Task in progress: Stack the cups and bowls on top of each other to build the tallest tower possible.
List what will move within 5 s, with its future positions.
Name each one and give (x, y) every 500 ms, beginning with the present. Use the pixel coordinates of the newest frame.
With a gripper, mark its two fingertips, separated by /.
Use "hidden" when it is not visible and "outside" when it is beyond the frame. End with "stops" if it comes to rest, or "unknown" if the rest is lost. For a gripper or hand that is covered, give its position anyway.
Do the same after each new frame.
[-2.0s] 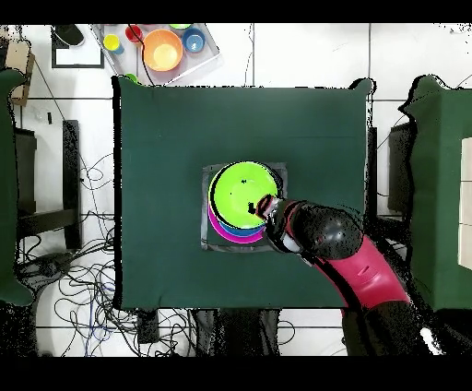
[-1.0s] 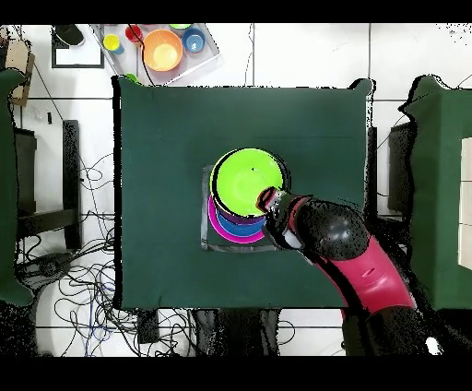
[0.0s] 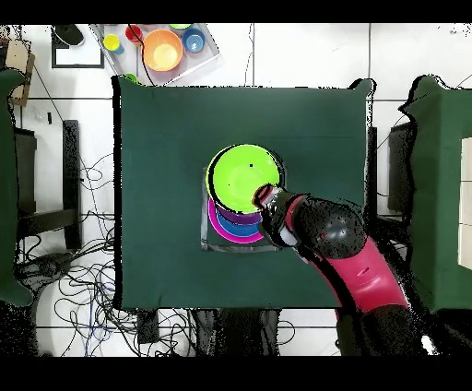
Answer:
green bowl: (243, 179) (239, 189) (239, 193) (236, 196) (225, 219) (234, 231) (255, 228) (288, 206) (292, 178) (289, 179) (296, 185)
gripper: (262, 198)/(262, 198) (258, 206)/(258, 206) (258, 210)/(258, 210) (256, 208)/(256, 208) (246, 230)/(246, 230) (257, 266)/(257, 266) (291, 245)/(291, 245) (329, 223)/(329, 223) (322, 190)/(322, 190) (313, 194)/(313, 194) (327, 197)/(327, 197)

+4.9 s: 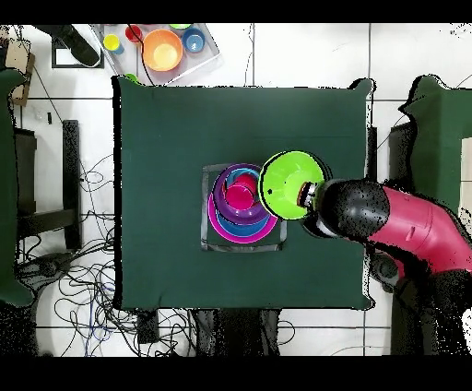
green bowl: (291, 186) (307, 182) (298, 183) (278, 184) (286, 191) (304, 207) (308, 217) (304, 221) (310, 218) (310, 206) (313, 200)
gripper: (322, 198)/(322, 198) (340, 194)/(340, 194) (326, 200)/(326, 200) (306, 200)/(306, 200) (316, 211)/(316, 211) (338, 230)/(338, 230) (326, 240)/(326, 240) (328, 243)/(328, 243) (331, 240)/(331, 240) (327, 225)/(327, 225) (329, 217)/(329, 217)

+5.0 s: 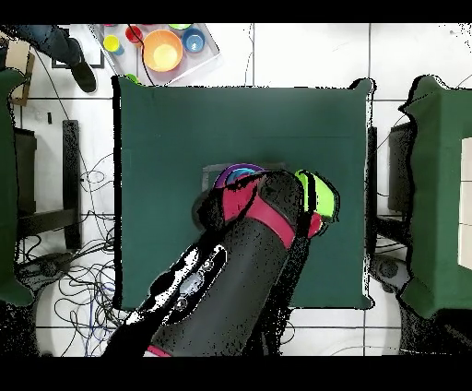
green bowl: (313, 199) (305, 198) (297, 200) (300, 198) (301, 197) (293, 202) (289, 208) (290, 208) (289, 208) stops
red cup: (245, 187) hidden hidden hidden hidden hidden hidden (247, 187) (252, 188) stops
gripper: (329, 217)/(329, 217) (322, 218)/(322, 218) (310, 220)/(310, 220) (313, 218)/(313, 218) (314, 218)/(314, 218) (301, 221)/(301, 221) (299, 228)/(299, 228) (299, 229)/(299, 229) (294, 231)/(294, 231) (294, 233)/(294, 233) (291, 235)/(291, 235)

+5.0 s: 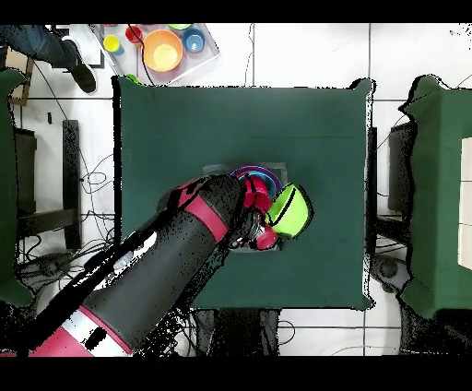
green bowl: (288, 211) (285, 212) (286, 212) (282, 211) (260, 227) (265, 211) (310, 187) (333, 179) (337, 177) stops
pink cup: (254, 201) (252, 199) (251, 197) (243, 194) (238, 187) (240, 190) hidden hidden hidden hidden hidden
red cup: (255, 189) (254, 189) (253, 188) (249, 187) (246, 185) (247, 186) (245, 187) (245, 187) (245, 187) hidden hidden
gripper: (292, 234)/(292, 234) (287, 236)/(287, 236) (280, 231)/(285, 242) (275, 229)/(279, 241) (271, 231)/(275, 244) (272, 220)/(276, 233) (276, 217)/(280, 230) (276, 208)/(280, 220) (269, 201)/(274, 215) (274, 209)/(280, 224) (305, 202)/(312, 220)

